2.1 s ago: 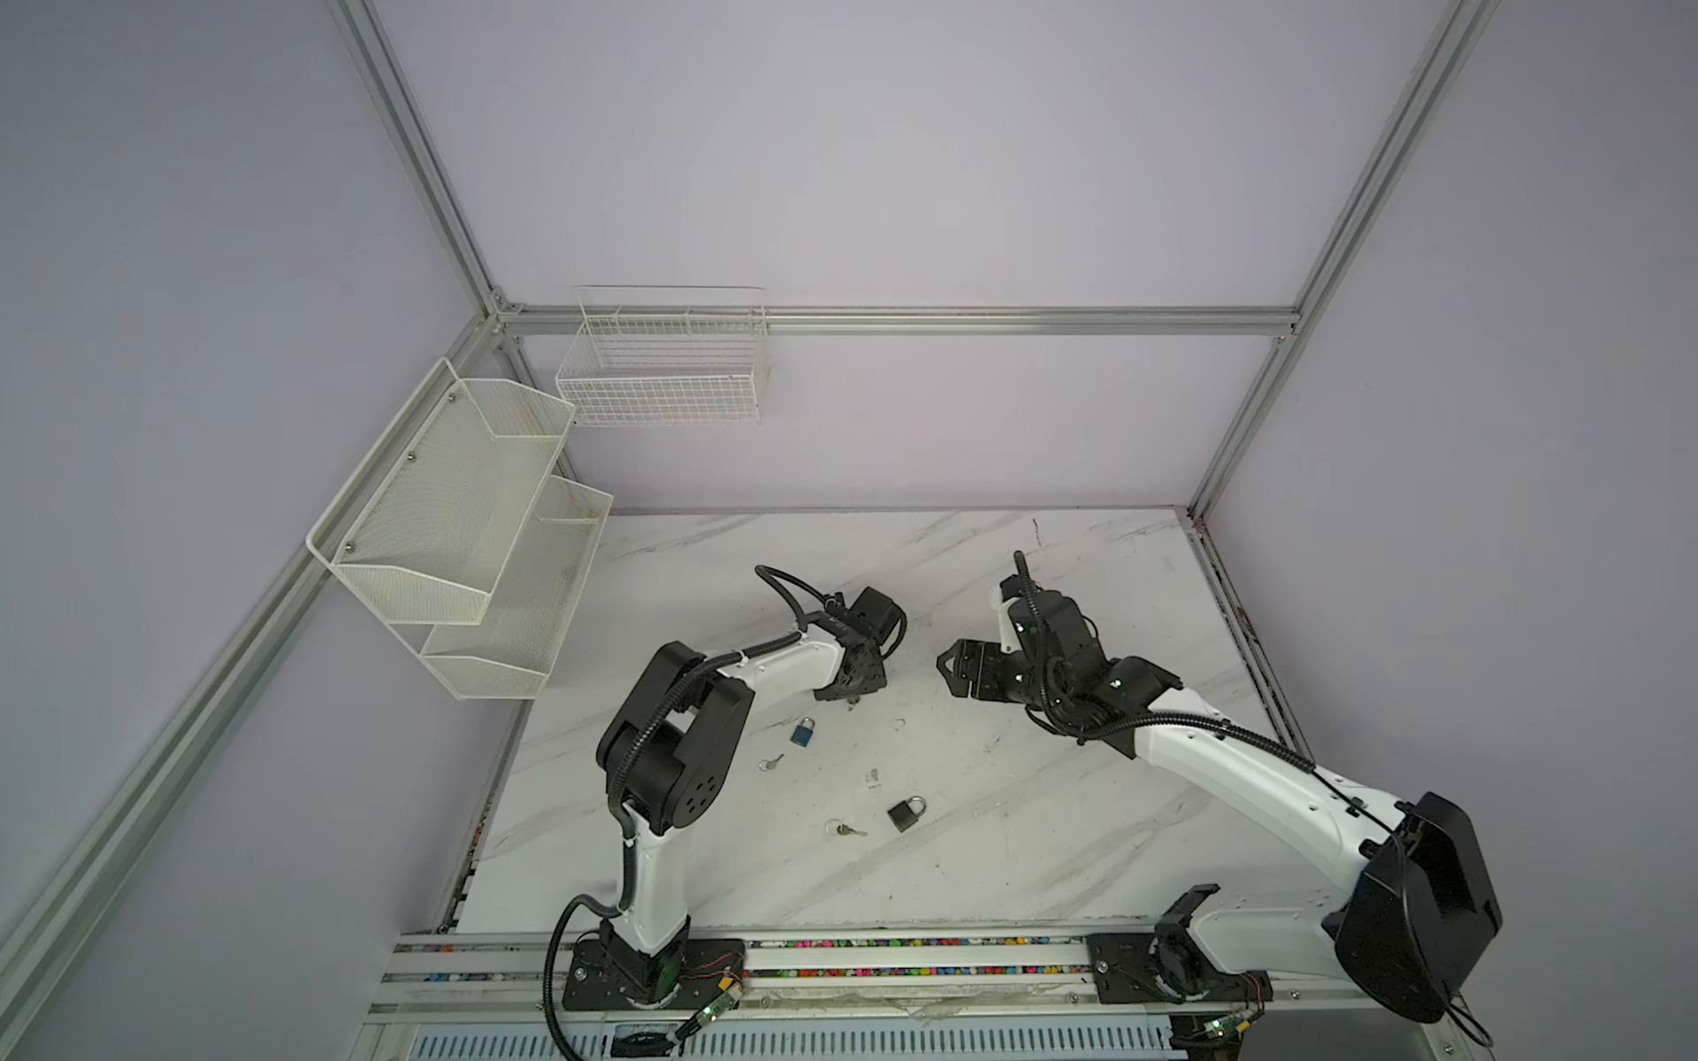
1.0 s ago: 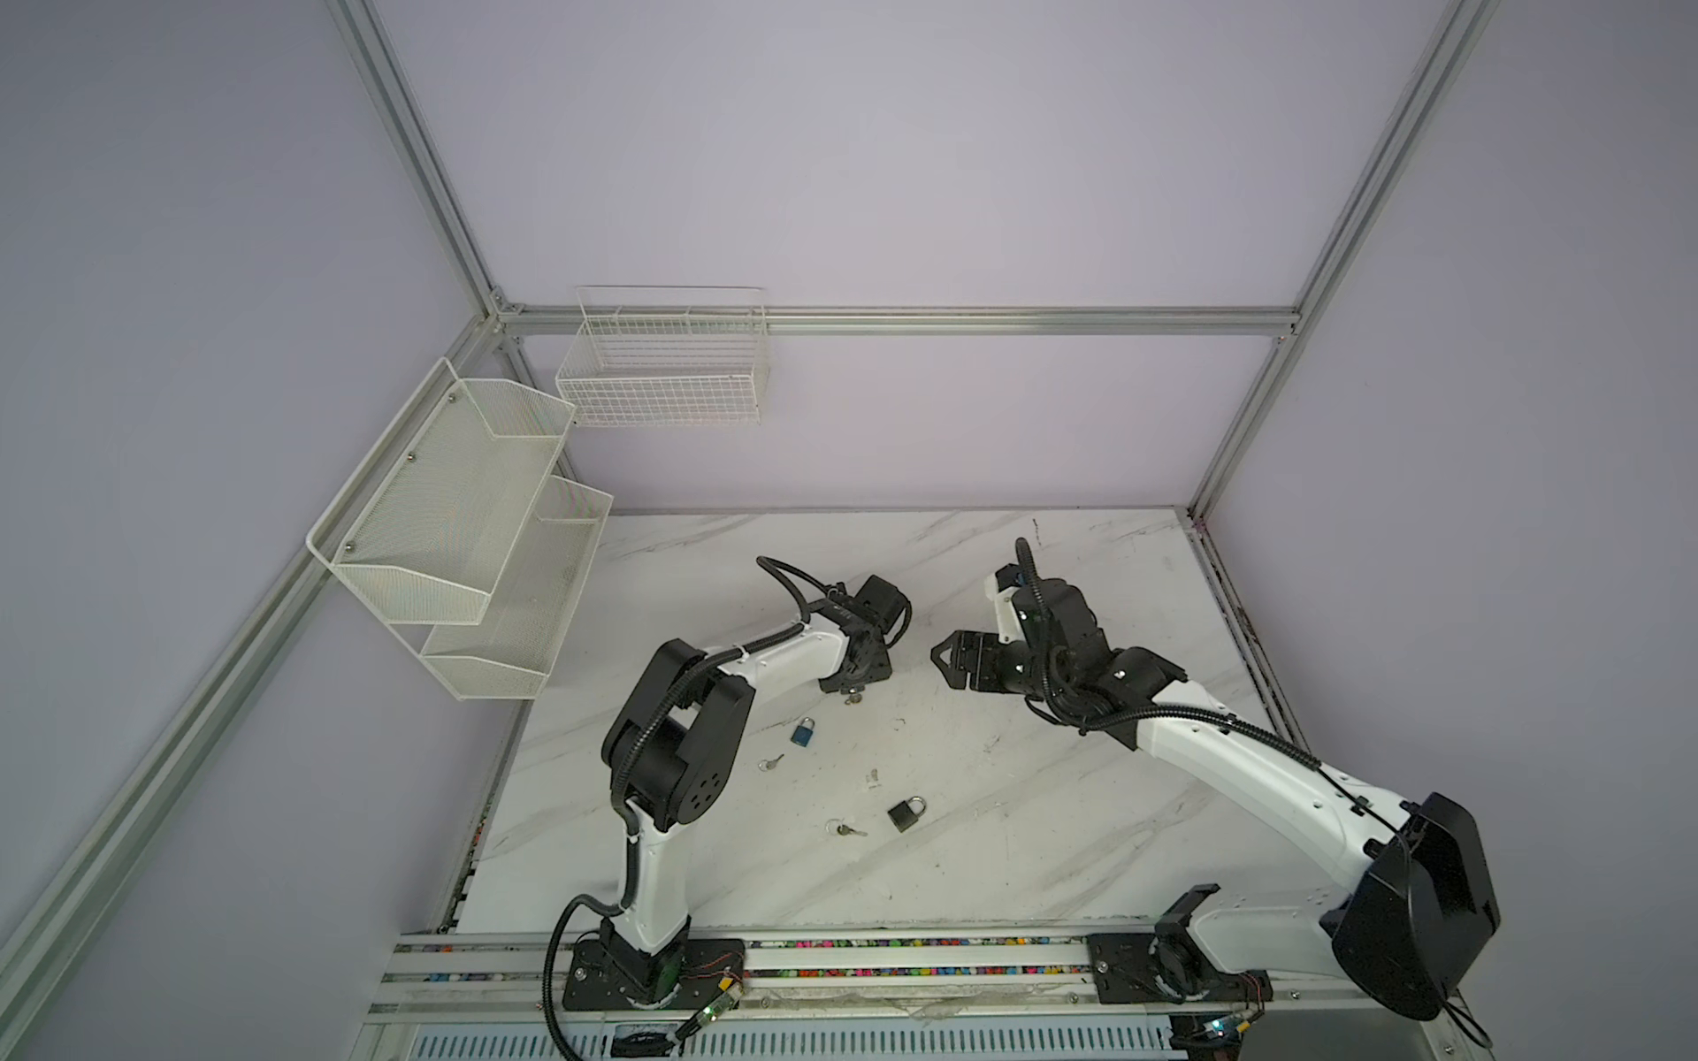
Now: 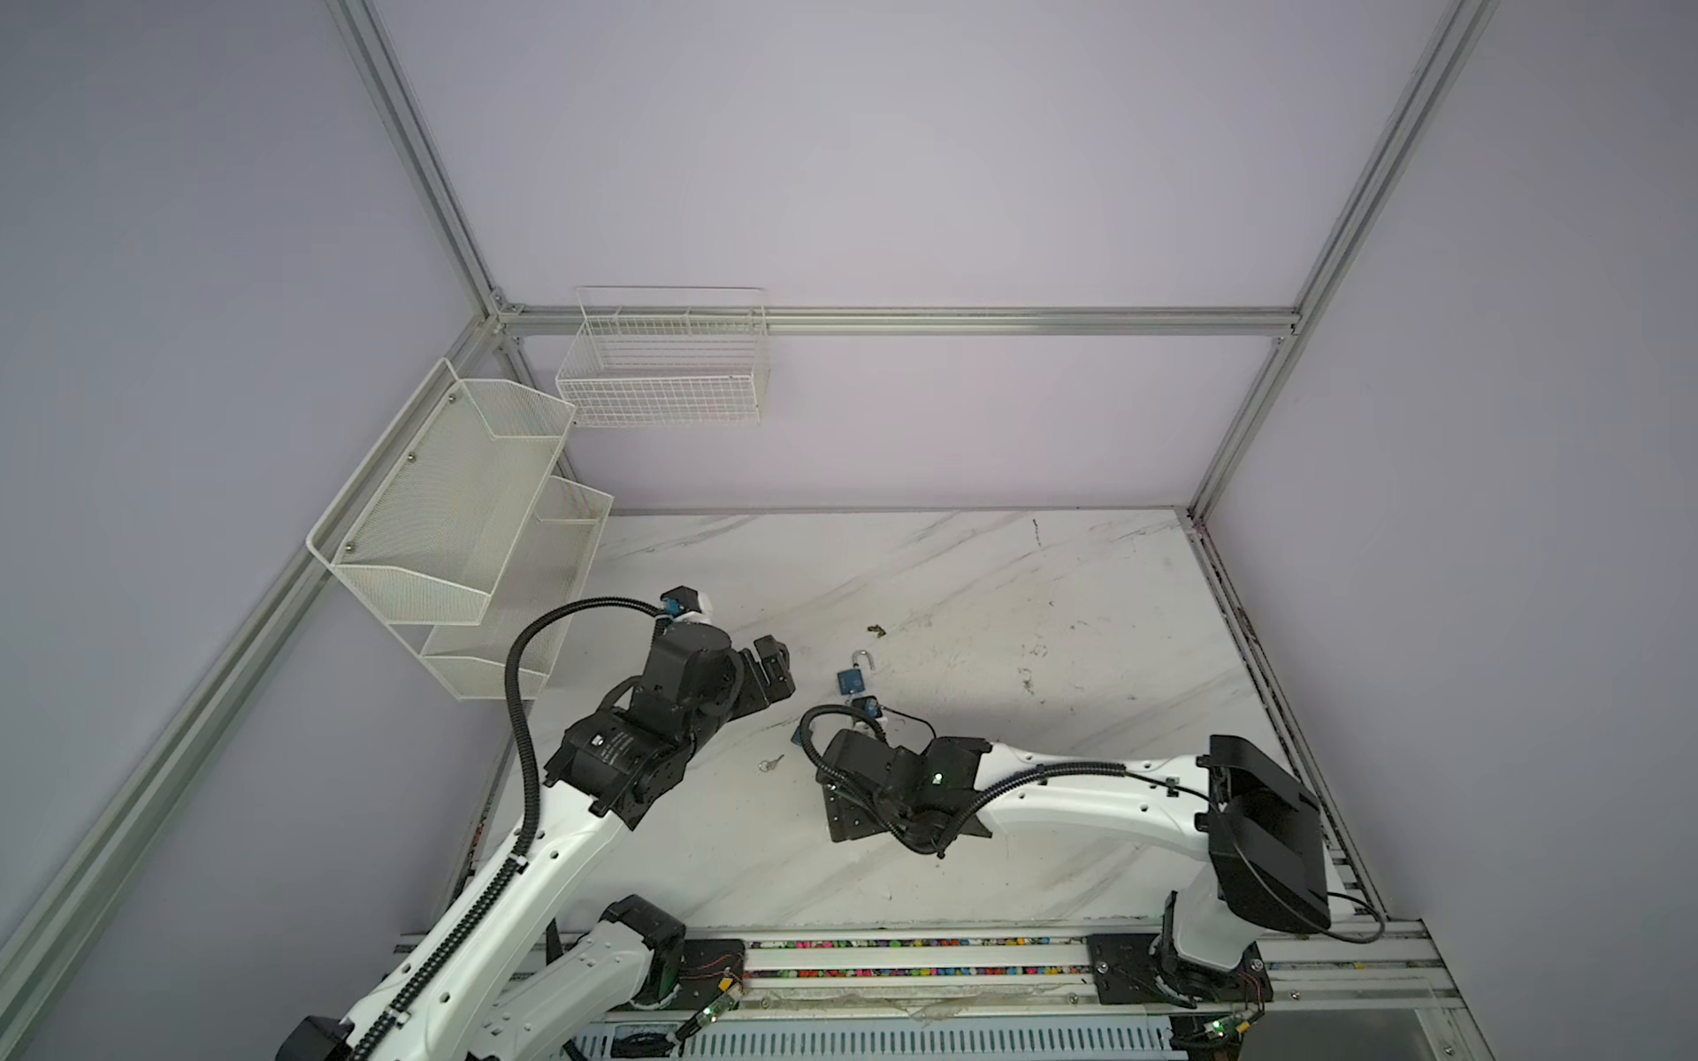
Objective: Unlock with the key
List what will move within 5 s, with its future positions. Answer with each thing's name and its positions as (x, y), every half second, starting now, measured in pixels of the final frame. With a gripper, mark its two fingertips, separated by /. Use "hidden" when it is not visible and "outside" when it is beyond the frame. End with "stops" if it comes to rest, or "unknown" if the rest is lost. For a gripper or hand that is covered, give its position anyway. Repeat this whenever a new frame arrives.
robot's left gripper: (717, 675)/(786, 651) (692, 700)/(763, 674) (676, 714)/(747, 685) (660, 718)/(731, 684) (659, 719)/(729, 684) (659, 719)/(729, 684) (655, 716)/(728, 685) (650, 716)/(723, 684) (649, 727)/(722, 693) stops
robot's right gripper: (830, 804)/(887, 791) (811, 812)/(869, 803) (789, 830)/(842, 813) (777, 843)/(828, 820) (794, 872)/(842, 844) (808, 864)/(849, 853) (810, 857)/(856, 858) (815, 819)/(863, 823) (809, 814)/(854, 811) (842, 833)/(871, 828) (845, 850)/(866, 844)

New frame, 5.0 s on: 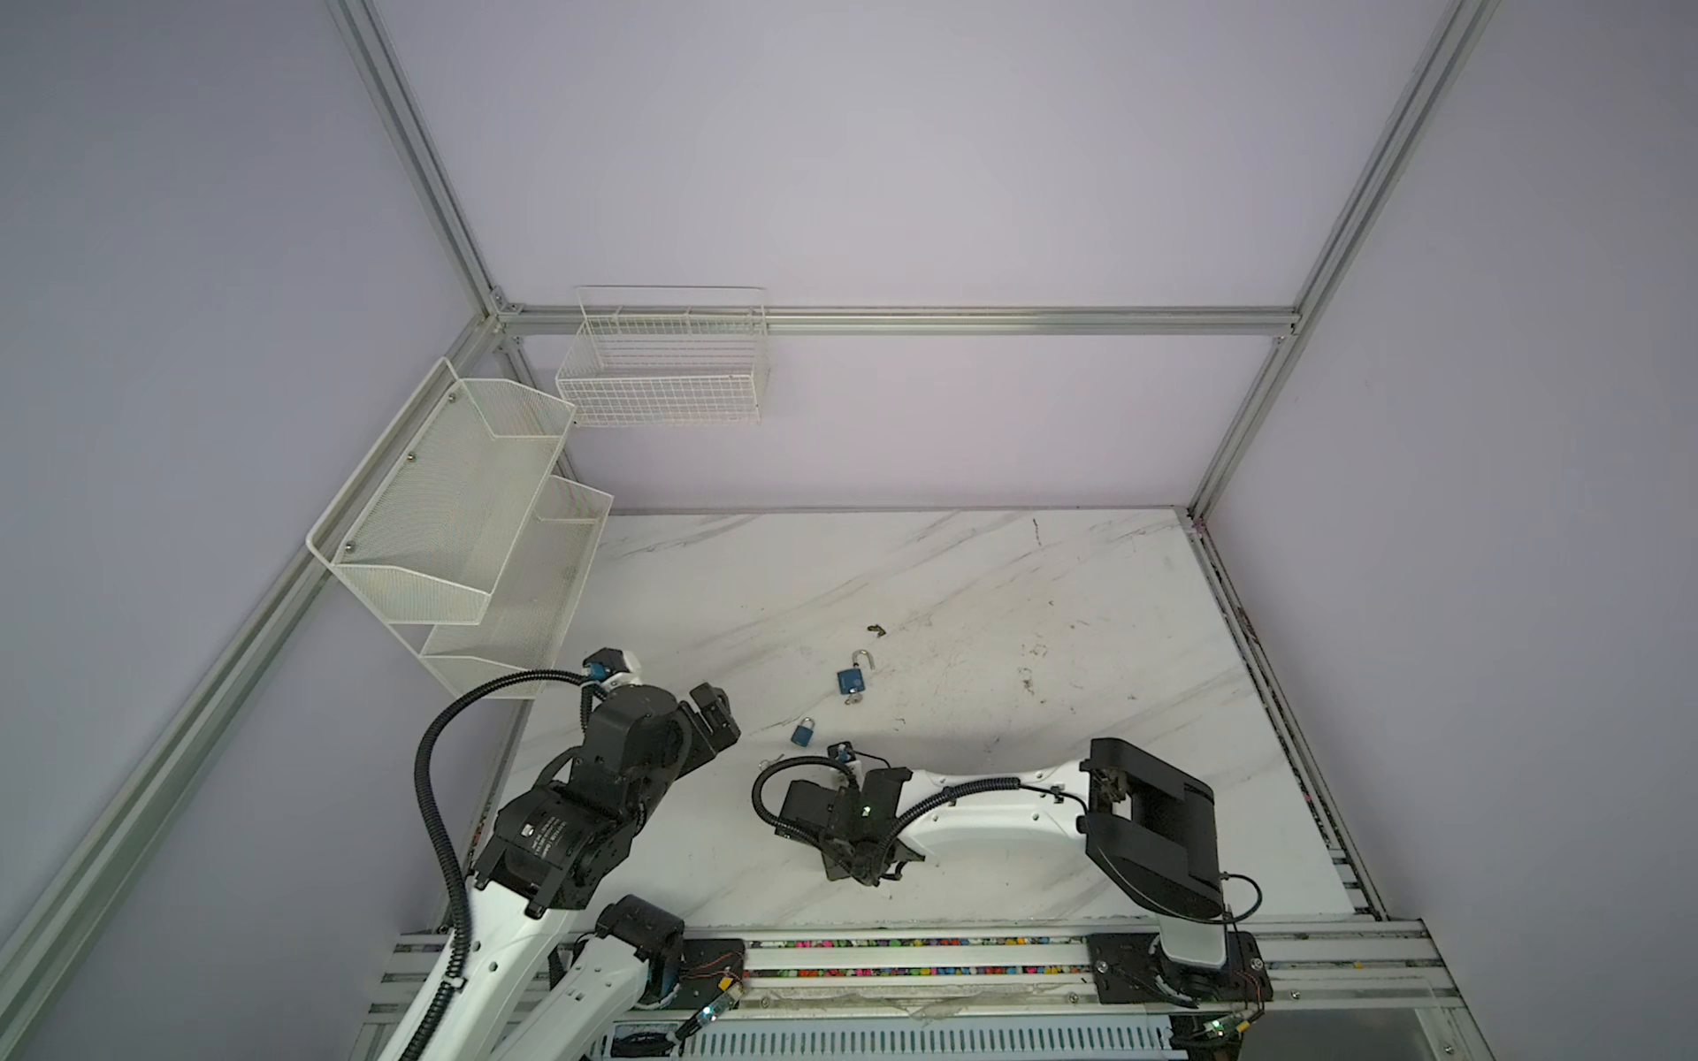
robot's left gripper: (657, 734)/(725, 695) (658, 735)/(725, 694) (661, 734)/(728, 693) (664, 735)/(726, 690) (669, 742)/(723, 690) (738, 702)/(763, 647) (797, 650)/(795, 596) (800, 620)/(785, 575) (789, 610)/(778, 584) (785, 604)/(779, 592) (784, 602)/(783, 599)
robot's right gripper: (844, 850)/(867, 843) (850, 846)/(864, 842) (859, 839)/(866, 837) (863, 831)/(866, 829) (861, 783)/(864, 781) (858, 709)/(861, 707) (816, 641)/(820, 640) (780, 630)/(783, 629) stops

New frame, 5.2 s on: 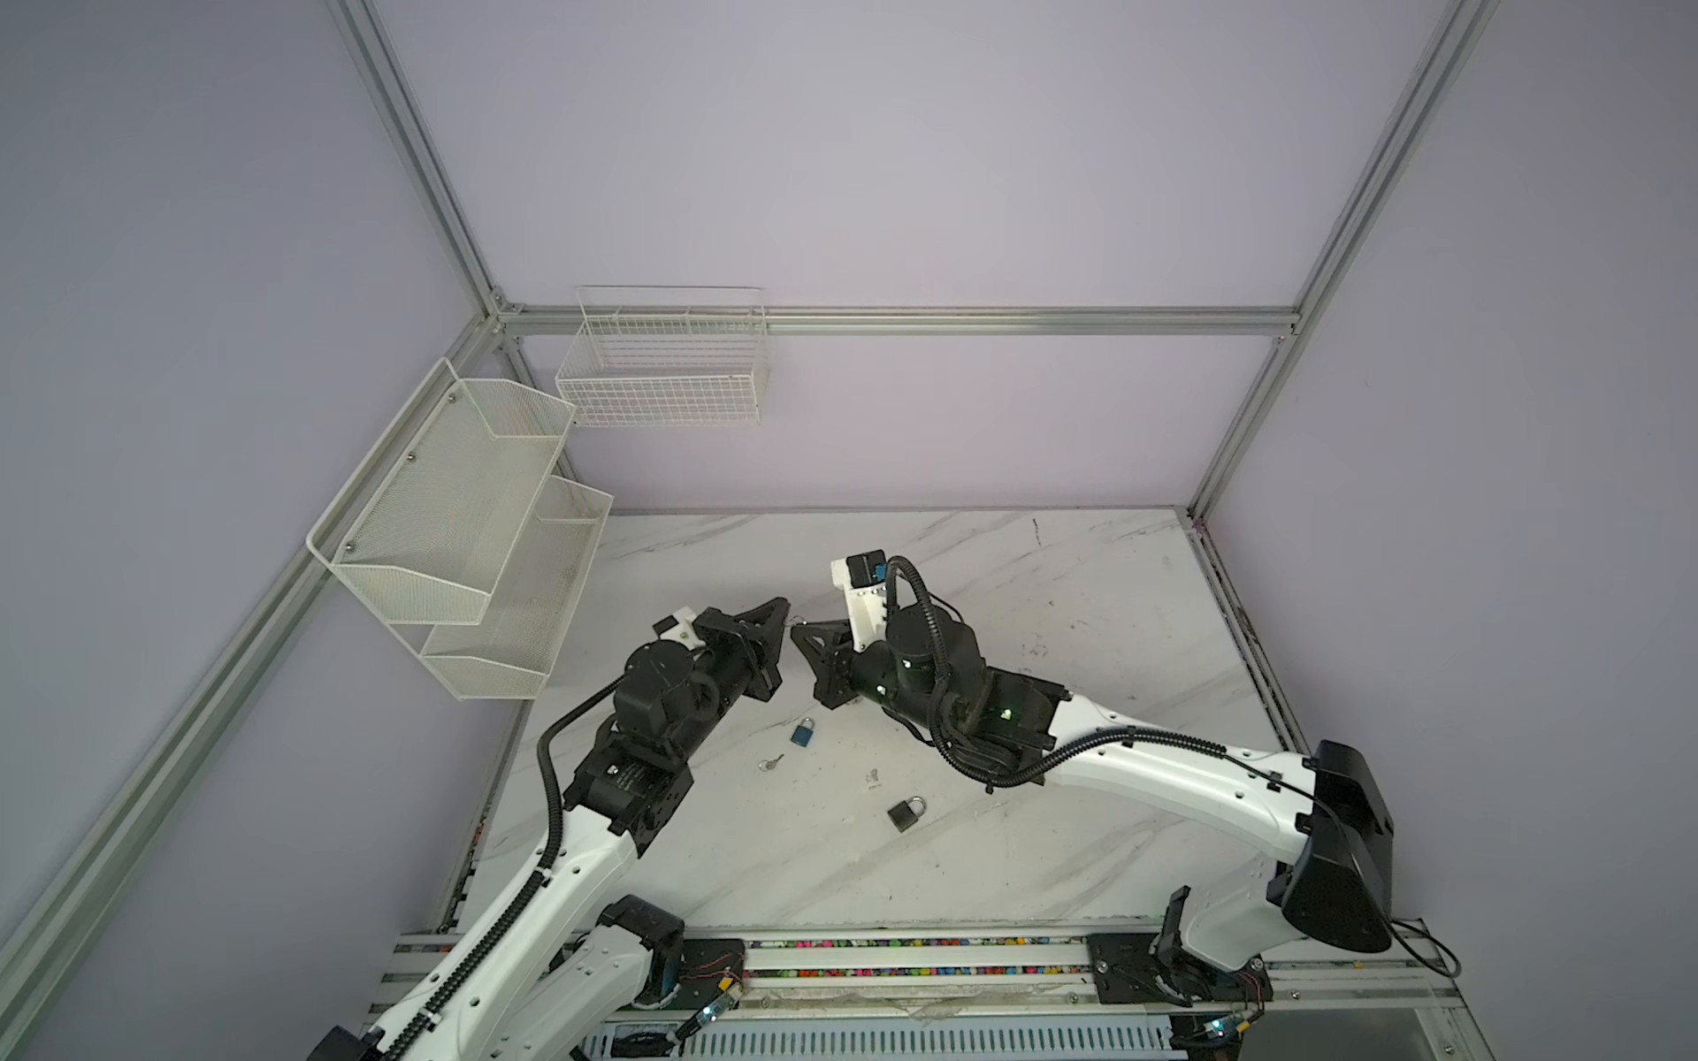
silver key: (796, 621) (812, 604) (831, 589) (843, 581) (848, 582) (850, 584) (851, 584) (891, 602) (950, 651) (976, 686) (982, 688)
robot's left gripper: (785, 602)/(784, 600) (794, 572)/(795, 570) (835, 556)/(837, 556) (849, 554)/(850, 554) (858, 559)/(860, 559) (857, 559)/(859, 560) (857, 563)/(859, 563) (832, 565)/(858, 570) (863, 669)/(900, 673) (894, 764)/(937, 779) (877, 811)/(920, 837)
robot's right gripper: (792, 631)/(798, 629) (835, 595)/(854, 590) (841, 607)/(848, 606) (846, 600)/(847, 600) (842, 602)/(843, 602) (843, 601)/(843, 601) (843, 604)/(844, 604) (891, 607)/(892, 607) (958, 674)/(961, 676) (981, 702)/(983, 704) (987, 705)/(989, 706)

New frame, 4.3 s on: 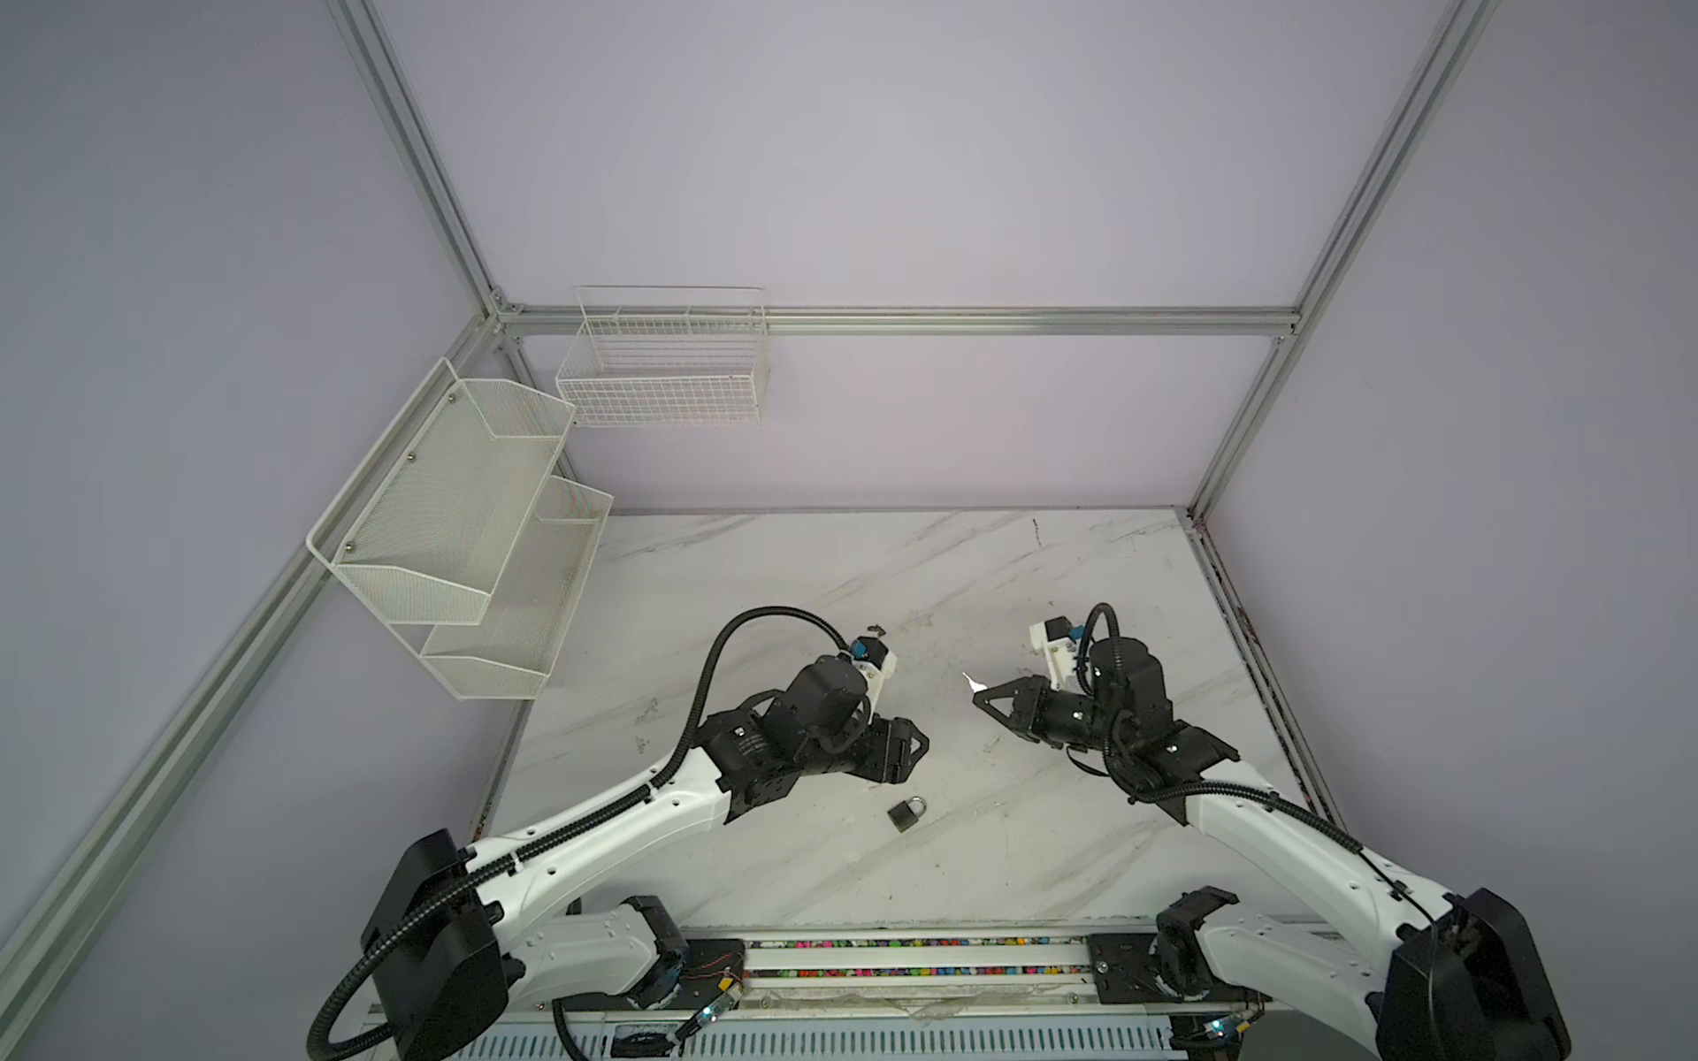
silver key: (974, 684) (980, 687) (984, 690) (984, 690) (984, 690) (984, 690) (989, 678) (1002, 650) (978, 651) (935, 667) (917, 666)
robot's left gripper: (885, 734)/(927, 744) (884, 806)/(928, 829) (888, 808)/(930, 835) (900, 819)/(938, 845) (900, 818)/(932, 834) (906, 816)/(931, 828) (904, 816)/(924, 824) (885, 739)/(907, 733) (884, 689)/(896, 672) (884, 681)/(891, 662) (889, 673)/(894, 654)
robot's right gripper: (977, 698)/(979, 699) (985, 706)/(988, 707) (986, 702)/(989, 703) (987, 702)/(989, 704) (986, 703)/(989, 704) (987, 703)/(990, 704) (990, 699)/(993, 700) (1012, 664)/(1015, 664) (992, 664)/(995, 665) (938, 685)/(941, 685) (917, 687)/(920, 687)

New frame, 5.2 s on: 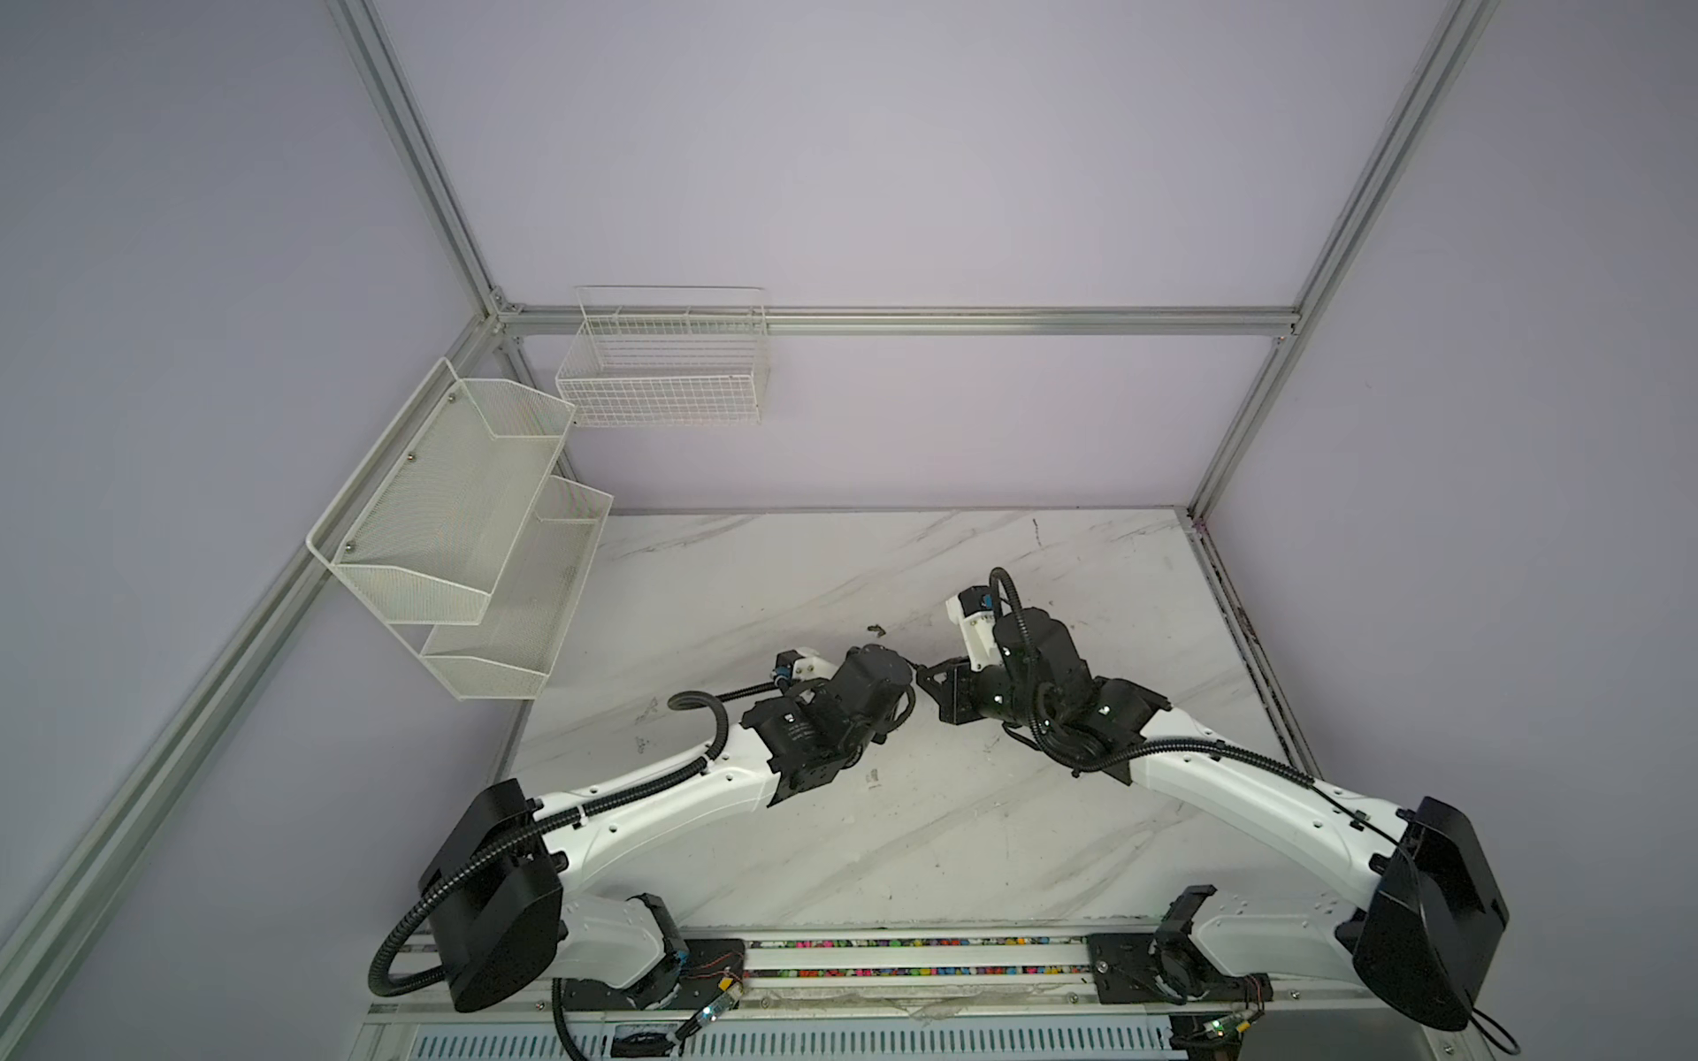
robot's left gripper: (888, 674)/(893, 655) (887, 672)/(891, 653) (892, 667)/(895, 647) (881, 669)/(887, 650) (882, 663)/(890, 645) (885, 660)/(891, 641) (883, 666)/(890, 647) (879, 658)/(884, 639) (874, 668)/(880, 650) (881, 661)/(887, 642) (878, 641)/(882, 623)

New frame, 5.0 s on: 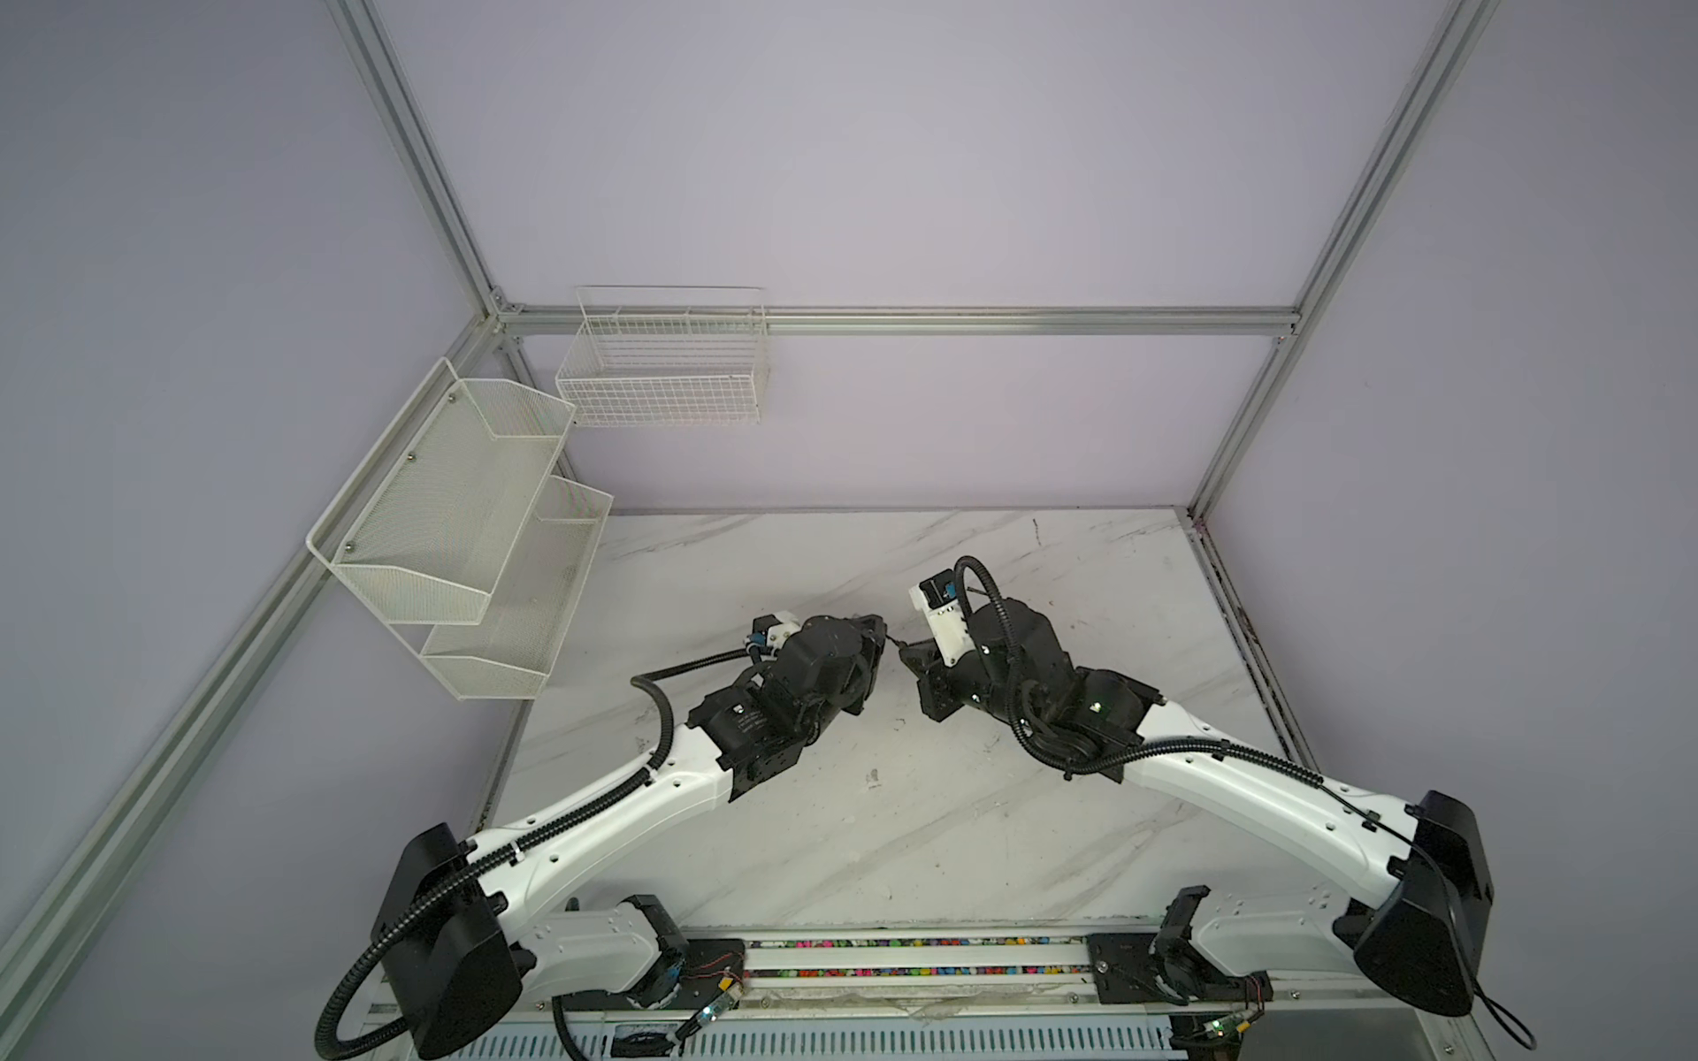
robot's right gripper: (898, 656)/(902, 654) (894, 659)/(897, 657) (891, 669)/(894, 666) (901, 658)/(904, 655) (902, 653)/(905, 651) (904, 658)/(908, 656) (901, 650)/(905, 647) (901, 644)/(904, 642) (897, 644)/(901, 642) (897, 617)/(900, 617) (894, 612)/(896, 613)

